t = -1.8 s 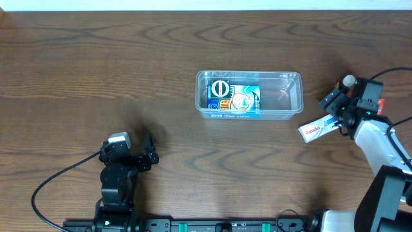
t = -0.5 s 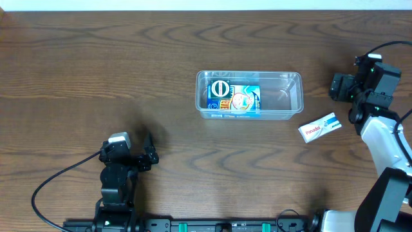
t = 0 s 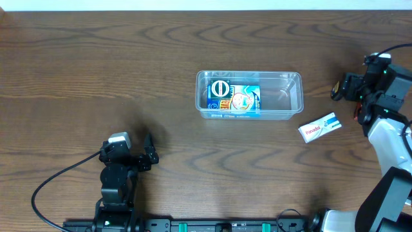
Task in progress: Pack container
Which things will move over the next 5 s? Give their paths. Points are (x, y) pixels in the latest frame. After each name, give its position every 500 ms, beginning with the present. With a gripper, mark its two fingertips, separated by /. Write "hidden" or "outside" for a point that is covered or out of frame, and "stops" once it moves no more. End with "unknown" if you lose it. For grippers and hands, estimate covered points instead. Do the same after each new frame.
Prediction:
robot's right gripper: (346, 74)/(372, 77) (340, 74)/(367, 76) (340, 75)/(367, 79) (395, 74)/outside (367, 93)/(394, 104) (364, 100)/(390, 108) (360, 105)/(385, 113) (362, 104)/(386, 111) (359, 102)/(384, 108) (357, 107)/(382, 114) (358, 109)/(379, 116)

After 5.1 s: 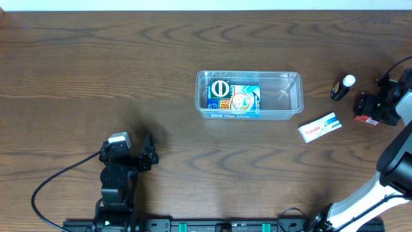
red Panadol box: (370, 108) (378, 102) (387, 95) (372, 70) (276, 65) (263, 80) (269, 91) (269, 94) (269, 98) stops
robot's right gripper: (358, 109)/(379, 116) (361, 108)/(381, 114) (378, 95)/(399, 103) (354, 73)/(377, 79) (266, 71)/(287, 69) (257, 85)/(277, 83) (264, 94)/(284, 92) (266, 101)/(285, 100) (265, 104)/(284, 103) (258, 101)/(279, 101) (256, 101)/(277, 101)

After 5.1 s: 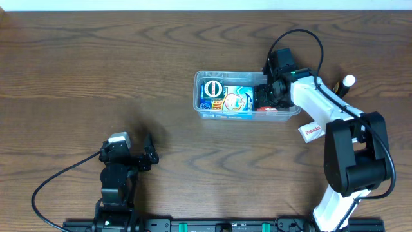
robot's right gripper: (255, 101)/(277, 101) (252, 98)/(274, 98) (250, 95)/(272, 94) (308, 68)/(339, 73) (351, 73)/(379, 84) (343, 73)/(369, 82) (339, 79)/(359, 84) (342, 80)/(356, 83) (343, 79)/(357, 82) (345, 78)/(355, 81) (347, 79)/(354, 80)

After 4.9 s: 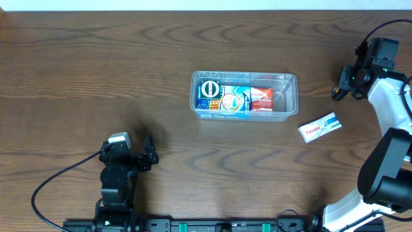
dark bottle with white cap: (342, 88) (348, 77) (304, 73) (282, 91) (282, 97) stops
robot's right gripper: (347, 79)/(354, 81) (353, 65)/(361, 67) (301, 66)/(309, 65) (282, 79)/(290, 78) (281, 87)/(288, 86) (279, 88)/(287, 87) (280, 87)/(290, 87) (277, 83)/(295, 83) (320, 91)/(354, 102) (326, 104)/(352, 125) (320, 111)/(340, 135)

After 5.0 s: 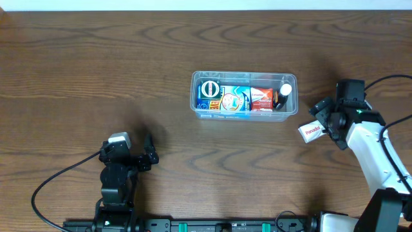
white Panadol box: (320, 128) (320, 128) (321, 130) (329, 107) (336, 84) (308, 69) (253, 83) (242, 91) stops
robot's right gripper: (320, 111)/(340, 135) (318, 116)/(335, 139) (320, 122)/(330, 136) (322, 124)/(329, 133) (335, 97)/(344, 104) (293, 61)/(308, 58) (244, 84)/(253, 72) (243, 94)/(248, 77) (239, 81)/(249, 65) (282, 89)/(322, 67) (365, 201)/outside

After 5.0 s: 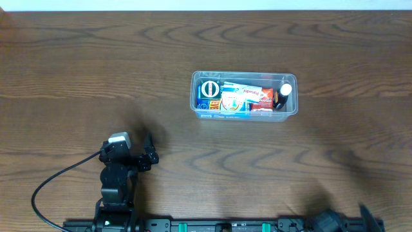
robot's right gripper: (365, 201)/outside outside (292, 186)/(327, 152) (260, 160)/(287, 136) (256, 155)/(280, 136) (255, 154)/(280, 137) (261, 147)/(288, 135) (263, 146)/(291, 133) (291, 133)/(326, 127) (300, 131)/(337, 126) (300, 131)/(337, 126)

